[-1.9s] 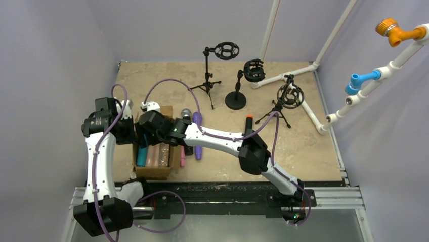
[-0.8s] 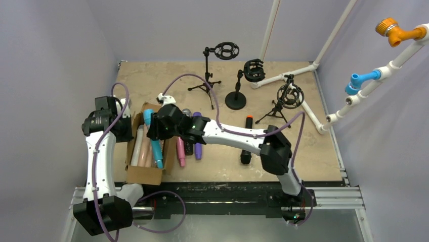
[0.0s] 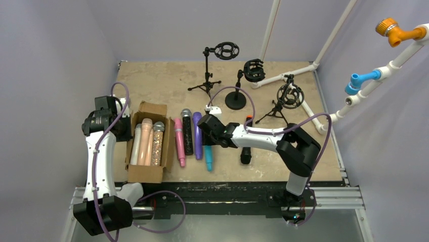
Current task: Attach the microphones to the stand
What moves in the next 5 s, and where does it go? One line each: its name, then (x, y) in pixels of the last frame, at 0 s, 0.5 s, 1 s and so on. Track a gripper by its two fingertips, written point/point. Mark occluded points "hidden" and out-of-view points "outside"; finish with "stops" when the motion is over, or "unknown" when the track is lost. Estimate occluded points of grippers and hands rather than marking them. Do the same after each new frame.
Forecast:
peach microphone: (145, 142) (145, 142) (144, 141) (142, 141) (141, 143) (144, 142) (149, 137) (168, 131) (193, 128) (226, 136) (231, 141)
glitter microphone: (158, 144) (158, 144) (157, 143) (155, 143) (155, 145) (158, 143) (159, 139) (155, 138) stops
peach microphone: (149, 145) (149, 145) (149, 145) (148, 145) (147, 146) (150, 144) (151, 140) (146, 140) stops
robot's right gripper: (204, 140)/(210, 139) (201, 137)/(216, 136) (184, 133)/(203, 130) (160, 128)/(181, 124) (149, 139)/(161, 136) (141, 144)/(151, 141) (142, 137)/(149, 136) (146, 123)/(153, 122) (195, 126)/(201, 125) (224, 136)/(231, 135) (228, 140)/(235, 140)

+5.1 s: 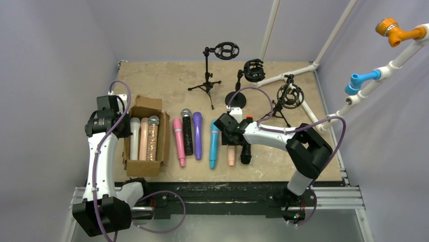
blue microphone: (214, 144) (214, 144) (214, 144) (214, 144) (214, 144) (214, 144) (214, 144) (217, 144) (227, 144) stops
glitter microphone: (153, 138) (153, 139) (153, 141) (155, 141) (156, 140) (164, 138) (187, 133) (206, 132) (214, 138) (219, 140) (220, 140)
robot's right gripper: (227, 141)/(238, 141) (181, 123)/(194, 121) (147, 138)/(158, 135) (149, 142)/(161, 139) (152, 141)/(161, 140) (148, 135)/(155, 134) (165, 119)/(173, 118) (204, 131)/(211, 131) (210, 135)/(217, 135) (210, 130)/(224, 130) (160, 123)/(172, 121)

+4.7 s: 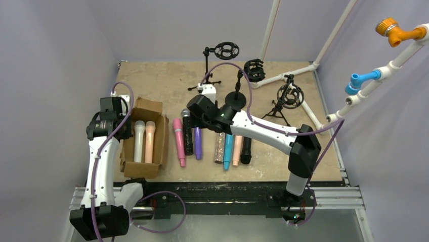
cardboard box: (144, 139) (145, 137) (148, 135) (144, 134) (141, 134) (142, 134) (144, 133) (145, 134) (149, 135) (152, 134) (153, 133)
white microphone: (139, 141) (141, 140) (142, 139) (143, 130) (168, 122) (207, 138) stops
robot's left gripper: (125, 134)/(125, 134) (127, 132)/(127, 132) (130, 130)/(131, 130) (126, 128)/(127, 128) (118, 129)/(119, 129) (121, 129)/(122, 129) (124, 128)/(124, 128) (124, 129)/(125, 129) (130, 130)/(131, 130) stops
robot's right gripper: (194, 121)/(207, 120) (143, 132)/(154, 130) (139, 142)/(149, 140) (142, 138)/(147, 137) (170, 120)/(175, 119) (205, 139)/(210, 139) (200, 131)/(212, 131) (139, 121)/(151, 119) (145, 142)/(157, 140) (146, 137)/(158, 135) (149, 134)/(156, 133)

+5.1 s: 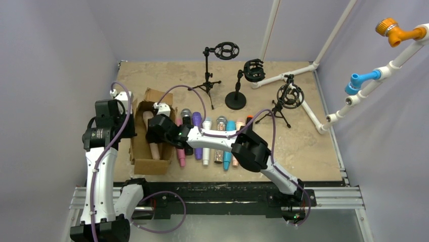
cardboard box: (153, 133) (141, 131) (130, 134) (121, 136) (122, 134) (124, 133) (126, 128) (126, 124) (126, 119) (130, 108) (134, 97)
peach microphone: (151, 135) (150, 119) (171, 125) (189, 130) (190, 133) (192, 135) stops
black microphone with silver head: (188, 132) (188, 132) (188, 132) (187, 132) (186, 132) (184, 133) (181, 133) (178, 133) (176, 134) (180, 133) (182, 132)
pink microphone: (180, 142) (180, 142) (180, 142) (179, 142) (178, 142) (176, 142) (173, 142) (170, 143) (169, 144) (172, 142) (173, 142)
robot's left gripper: (132, 129)/(133, 129) (118, 125)/(119, 125) (92, 121)/(111, 123) (107, 118)/(128, 120) (124, 135)/(129, 136) (131, 136)/(133, 136) (132, 131)/(133, 132) (131, 126)/(132, 126) (128, 122)/(129, 123) (129, 109)/(130, 109) (129, 91)/(145, 98)
robot's right gripper: (148, 135)/(154, 134) (146, 114)/(152, 113) (178, 116)/(184, 117) (186, 127)/(193, 128) (189, 131)/(195, 131) (189, 131)/(199, 131) (182, 124)/(192, 124) (159, 138)/(168, 135) (154, 149)/(159, 147) (150, 144)/(159, 141) (170, 93)/(183, 92)

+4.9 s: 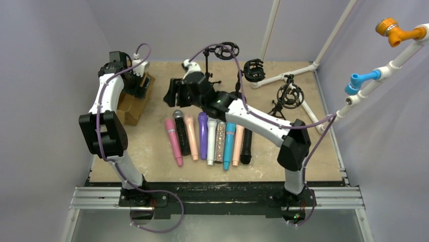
cardboard box: (134, 98) (132, 95) (130, 93) stops
black tripod microphone stand: (211, 72) (211, 72) (211, 71) (210, 69) (209, 61) (163, 86) (151, 113) (150, 120) stops
robot's left gripper: (130, 91)/(144, 98) (123, 89)/(143, 95) (128, 107)/(149, 111) (126, 114)/(147, 118) (124, 116)/(146, 120) (113, 103)/(137, 106) (104, 105)/(130, 106) (100, 106)/(127, 106) (101, 103)/(128, 103) (98, 96)/(125, 95) (115, 100)/(139, 102)
robot's right gripper: (165, 99)/(177, 98) (197, 81)/(210, 80) (203, 70)/(219, 68) (206, 69)/(208, 69) (204, 58)/(204, 58) (153, 87)/(153, 87) (143, 119)/(143, 119) (143, 125)/(143, 125) (142, 137)/(154, 127) (163, 135)/(168, 132) (176, 140)/(184, 137)

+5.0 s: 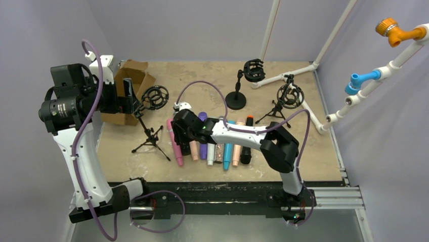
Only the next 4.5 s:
black microphone with silver head: (182, 132) (182, 132) (182, 131) (184, 131) (190, 107) (182, 67) (158, 71) (158, 74) (156, 71) (152, 67)
robot's left gripper: (116, 100)/(140, 103) (122, 104)/(145, 107) (123, 104)/(146, 107) (124, 105)/(146, 109) (128, 103)/(150, 109) (148, 104)/(164, 115) (158, 101)/(167, 112) (159, 104)/(164, 110) (144, 105)/(162, 119) (127, 114)/(136, 119)
robot's right gripper: (175, 140)/(183, 137) (174, 132)/(182, 129) (176, 130)/(185, 128) (179, 132)/(185, 130) (183, 109)/(191, 109) (175, 69)/(185, 68) (147, 77)/(156, 74) (148, 80)/(155, 75) (146, 79)/(152, 74) (142, 70)/(150, 63)

